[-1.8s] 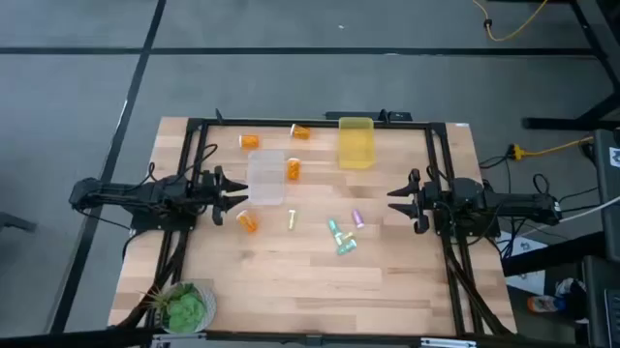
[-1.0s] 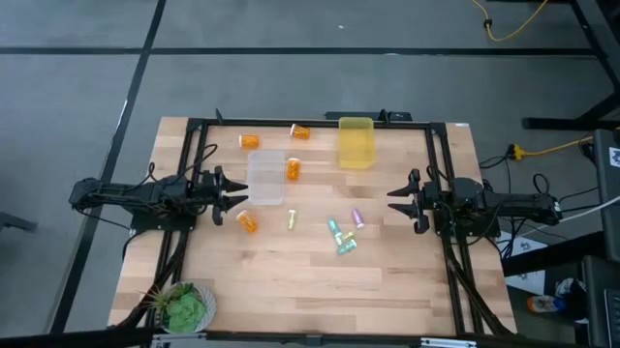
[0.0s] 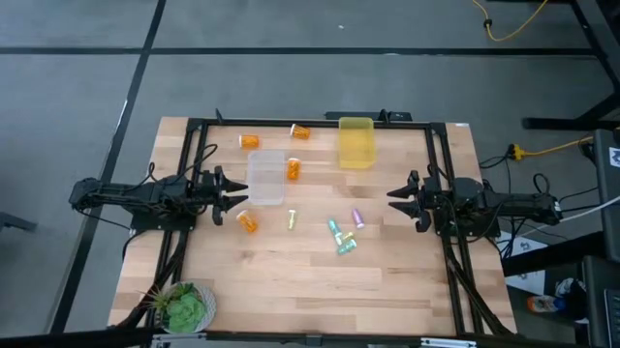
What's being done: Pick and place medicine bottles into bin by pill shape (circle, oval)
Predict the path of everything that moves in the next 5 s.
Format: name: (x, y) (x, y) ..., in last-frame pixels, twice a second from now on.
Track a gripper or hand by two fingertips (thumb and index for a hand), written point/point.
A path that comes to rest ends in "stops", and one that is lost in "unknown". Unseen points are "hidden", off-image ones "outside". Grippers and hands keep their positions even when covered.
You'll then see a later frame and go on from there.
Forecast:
purple pill tube: (357, 218) (357, 218) (357, 218) hidden hidden hidden hidden hidden hidden (347, 152) (346, 151)
robot's right gripper: (389, 202)/(388, 193) (389, 178)/(392, 170) (371, 186)/(375, 179) (367, 199)/(373, 193) (360, 211)/(369, 205) (351, 219)/(362, 213) (355, 217)/(362, 213) (336, 186)/(340, 182) (351, 139)/(356, 137) (351, 137)/(363, 133) (331, 135)/(343, 132)

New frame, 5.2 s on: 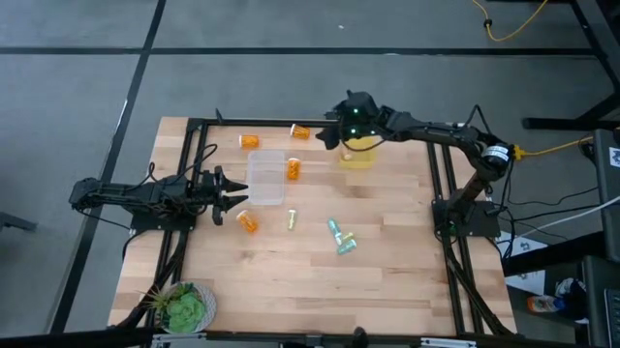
robot's left gripper: (249, 188)/(249, 197) (249, 188)/(249, 197) (237, 157)/(241, 164) (238, 139)/(246, 145) (233, 134)/(242, 137) (227, 136)/(236, 138) (226, 125)/(234, 128) (227, 131)/(233, 135) stops
robot's right gripper: (314, 137)/(323, 132) (299, 157)/(307, 147) (321, 149)/(331, 138) (329, 152)/(339, 141) (335, 160)/(346, 149) (332, 182)/(341, 169) (330, 185)/(339, 172) (332, 185)/(341, 171) (331, 189)/(340, 175) stops

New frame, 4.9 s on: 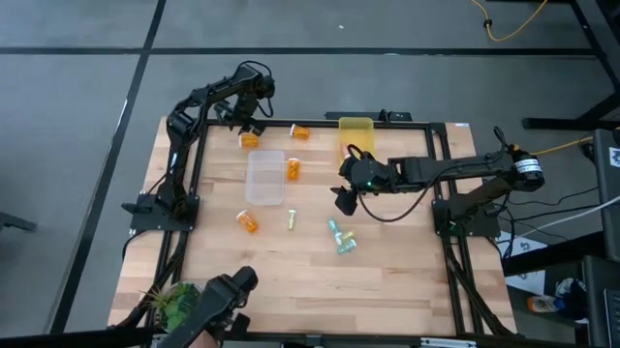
human hand: (211, 333)/(199, 319) (213, 338)/(201, 321) outside (205, 329)/(193, 310) (201, 321)/(190, 303) (201, 327)/(187, 304) (208, 328)/(195, 310) (218, 336)/(202, 325) (222, 332)/(208, 319) (231, 334)/(220, 319) (243, 334)/(235, 318)
robot's left gripper: (231, 131)/(238, 135) (237, 131)/(242, 137) (263, 135)/(267, 141) (236, 118)/(240, 124) (242, 116)/(245, 122) (230, 117)/(234, 123) (233, 124)/(237, 131) (238, 134)/(242, 140) (242, 137)/(246, 144) (250, 138)/(252, 145) (268, 136)/(270, 143)

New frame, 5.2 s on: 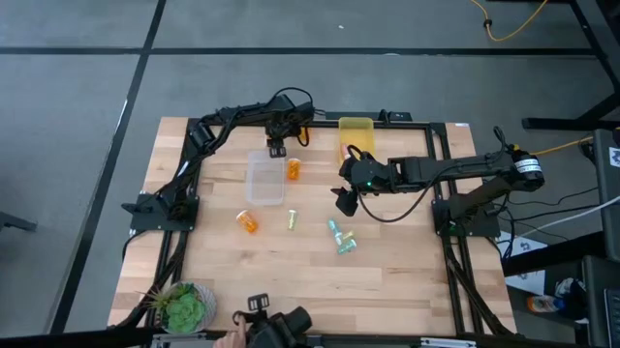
orange pill bottle with white cap: hidden hidden hidden (308, 152) (309, 166) (310, 180) stops
orange pill bottle with white cap: (300, 131) (305, 132) hidden (318, 132) hidden hidden (318, 132) stops
orange pill bottle with white cap: (294, 168) (294, 168) (294, 168) (293, 170) (292, 175) (291, 181) stops
orange pill bottle with white cap: (247, 221) (247, 221) (247, 221) (247, 221) (247, 221) (247, 221) (247, 221) (247, 221) (247, 222) (271, 232) (283, 235)
human hand: (248, 333)/(241, 316) (261, 326)/(253, 314) (270, 327)/(262, 316) (278, 341)/(271, 328) outside outside outside outside outside outside outside
robot's left gripper: (270, 136)/(271, 144) (282, 137)/(283, 145) (292, 137)/(292, 145) (300, 142)/(300, 150) (309, 159)/(308, 167) (304, 161)/(303, 169) (267, 154)/(268, 162) (238, 183)/(239, 191) (229, 205)/(235, 212) (260, 217)/(265, 223) (284, 222)/(286, 230)
robot's right gripper: (332, 191)/(340, 176) (332, 193)/(340, 178) (332, 193)/(339, 178) (332, 194)/(339, 179) (332, 194)/(339, 180) (335, 208)/(341, 193) (335, 214)/(341, 198) (336, 214)/(341, 197) (335, 213)/(340, 197) (335, 213)/(340, 197) (331, 223)/(336, 207)

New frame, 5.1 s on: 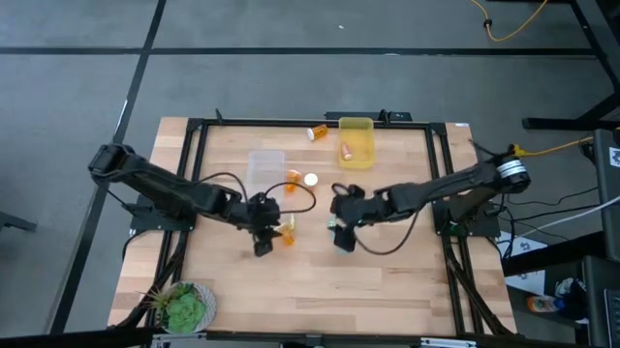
orange pill bottle with white cap: (285, 235) (285, 235) (285, 235) (285, 235) hidden hidden hidden hidden hidden hidden (273, 170)
robot's left gripper: (281, 225)/(282, 234) (254, 223)/(255, 233) (261, 223)/(260, 233) (257, 205)/(255, 215) (257, 199)/(256, 210) stops
robot's right gripper: (328, 229)/(333, 213) (311, 235)/(317, 220) (301, 231)/(307, 217) (292, 228)/(298, 214) (282, 233)/(290, 219) (283, 238)/(291, 225) (290, 240)/(295, 225) (292, 238)/(295, 226) (274, 195)/(278, 183) (259, 175)/(265, 163) (274, 165)/(283, 151)

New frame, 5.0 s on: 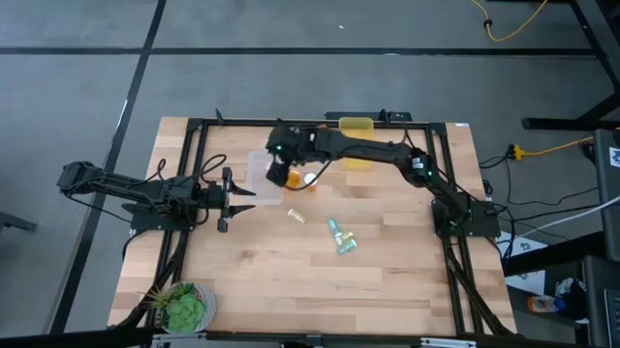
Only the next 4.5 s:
orange pill bottle with white cap: (311, 182) (311, 182) (311, 182) (311, 182) (311, 182) (311, 182) (311, 182) (311, 182) (311, 179) (290, 172)
robot's left gripper: (256, 195)/(256, 205) (256, 199)/(256, 209) (250, 200)/(248, 210) stops
robot's right gripper: (274, 165)/(283, 151) (340, 173)/(349, 157) (362, 190)/(373, 177) (328, 189)/(337, 177) (319, 196)/(327, 183) (318, 195)/(328, 180) (313, 193)/(323, 179) (306, 187)/(316, 173) (307, 184)/(313, 175) (283, 173)/(288, 164)

